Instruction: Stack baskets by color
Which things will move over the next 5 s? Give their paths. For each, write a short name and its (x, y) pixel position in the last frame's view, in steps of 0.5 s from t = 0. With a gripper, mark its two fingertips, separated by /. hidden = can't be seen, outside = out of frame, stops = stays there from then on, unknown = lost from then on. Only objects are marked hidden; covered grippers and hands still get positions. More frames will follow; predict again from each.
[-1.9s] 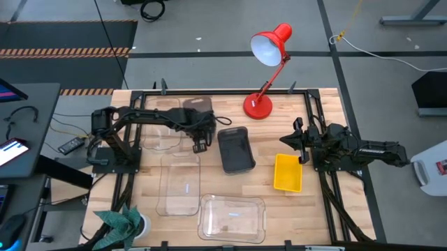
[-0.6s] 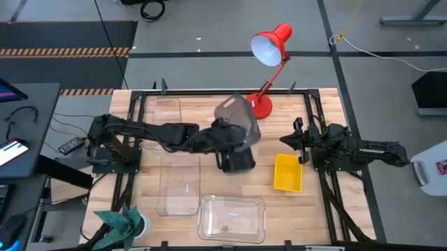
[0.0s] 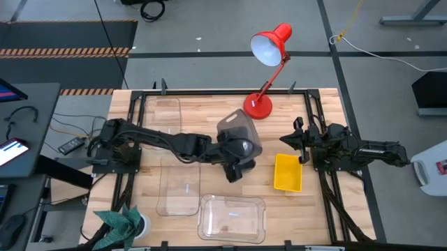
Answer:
black plastic basket: (240, 136) (235, 143) (235, 146) (236, 149) stops
robot's left gripper: (245, 157)/(245, 157) (242, 166)/(242, 166) (239, 166)/(240, 168) (238, 159)/(240, 168) (221, 149)/(221, 155) (205, 146)/(206, 150) (186, 154)/(187, 156) (178, 176)/(179, 178) (180, 201)/(182, 206) (178, 213)/(181, 220) (176, 211)/(180, 221)

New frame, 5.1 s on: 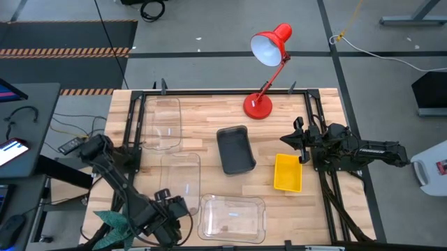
clear plastic basket: (179, 184) (179, 184) (178, 183) (175, 181) (172, 172) (166, 159) (151, 134) (153, 119) (157, 114) (159, 120) (161, 124)
robot's left gripper: (176, 210)/(179, 221) (175, 209)/(177, 218) (177, 212)/(178, 218) (177, 214)/(177, 215) (176, 210)/(176, 211) (171, 195)/(171, 195) (156, 170)/(156, 170) (157, 148)/(157, 148) (158, 144)/(158, 144) (162, 148)/(162, 150) (162, 143)/(164, 151)

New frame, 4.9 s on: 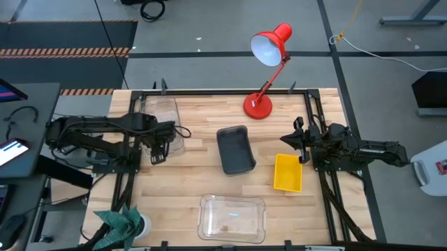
clear plastic basket: (232, 219) (232, 219) (232, 219) (232, 219) (232, 219) (232, 219) (232, 219) (231, 219) (226, 219) (222, 221) (222, 208)
robot's left gripper: (162, 144)/(163, 152) (169, 140)/(171, 148) (184, 164)/(184, 171) (198, 185)/(193, 192) (200, 191)/(194, 195) (204, 199)/(194, 201) (204, 213)/(195, 211) (203, 214)/(195, 212) (199, 212)/(197, 212) (196, 212)/(196, 212) (197, 207)/(197, 207)

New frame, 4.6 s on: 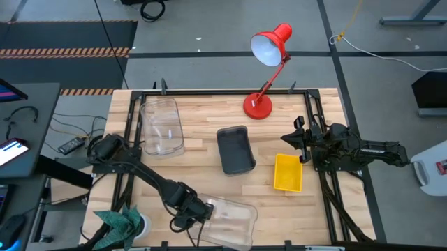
clear plastic basket: (221, 222) (222, 204) (223, 186) (211, 157) (189, 131) (163, 111) (160, 107) (163, 109) (153, 113) (152, 115) (153, 116)
robot's left gripper: (196, 211)/(195, 211) (197, 206)/(197, 206) (195, 194)/(195, 194) (194, 181)/(194, 181) (189, 167)/(189, 167) (170, 144)/(170, 145) (171, 139)/(171, 139) (168, 143)/(168, 143) (158, 143)/(158, 144) (158, 144)/(158, 144) (160, 146)/(160, 146)

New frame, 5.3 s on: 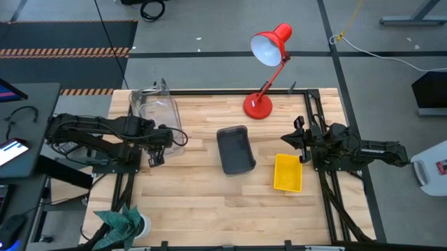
clear plastic basket: (154, 117) (156, 121) (159, 123) (161, 125) (162, 129) stops
robot's left gripper: (161, 147)/(161, 147) (163, 150)/(163, 150) (165, 152)/(165, 153) (165, 152)/(166, 156) (168, 147)/(171, 155) (166, 139)/(168, 146) (174, 135)/(175, 138) (173, 128)/(174, 130) (173, 137)/(173, 137) stops

